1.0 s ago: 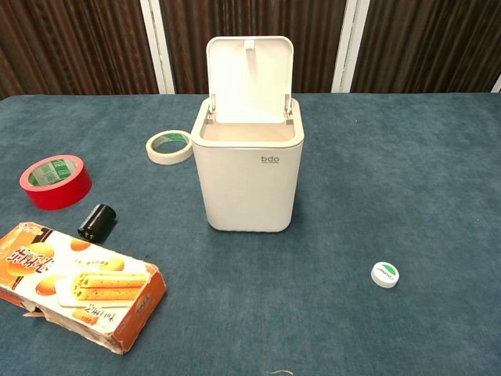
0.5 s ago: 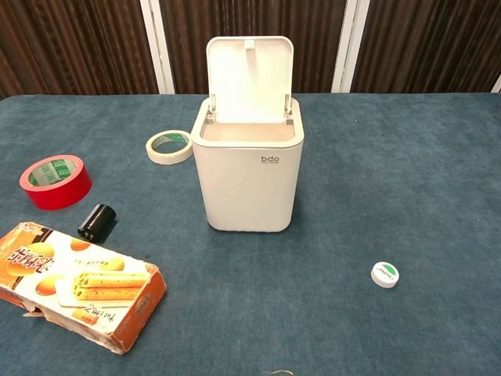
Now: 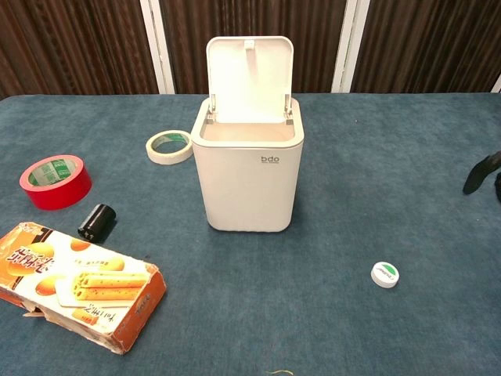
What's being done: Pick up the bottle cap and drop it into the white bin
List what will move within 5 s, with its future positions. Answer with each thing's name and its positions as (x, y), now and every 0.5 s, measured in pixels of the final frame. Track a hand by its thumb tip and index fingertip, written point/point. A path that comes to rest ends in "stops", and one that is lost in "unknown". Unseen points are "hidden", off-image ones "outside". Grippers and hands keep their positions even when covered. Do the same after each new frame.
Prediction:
white and green bottle cap: (385, 275) (385, 275) (385, 275) (385, 275) (385, 275) (390, 279) (398, 264) (405, 170) (315, 91) (270, 122) hidden
five-fingered robot hand: (499, 243)/(467, 192) (445, 297)/(397, 251) (422, 295)/(383, 255) (407, 294)/(377, 261) (402, 294)/(373, 262) (400, 294)/(380, 267) (403, 279)/(391, 253) (403, 190)/(398, 157) (315, 110)/(310, 77) (274, 129)/(259, 90) (285, 118)/(259, 51)

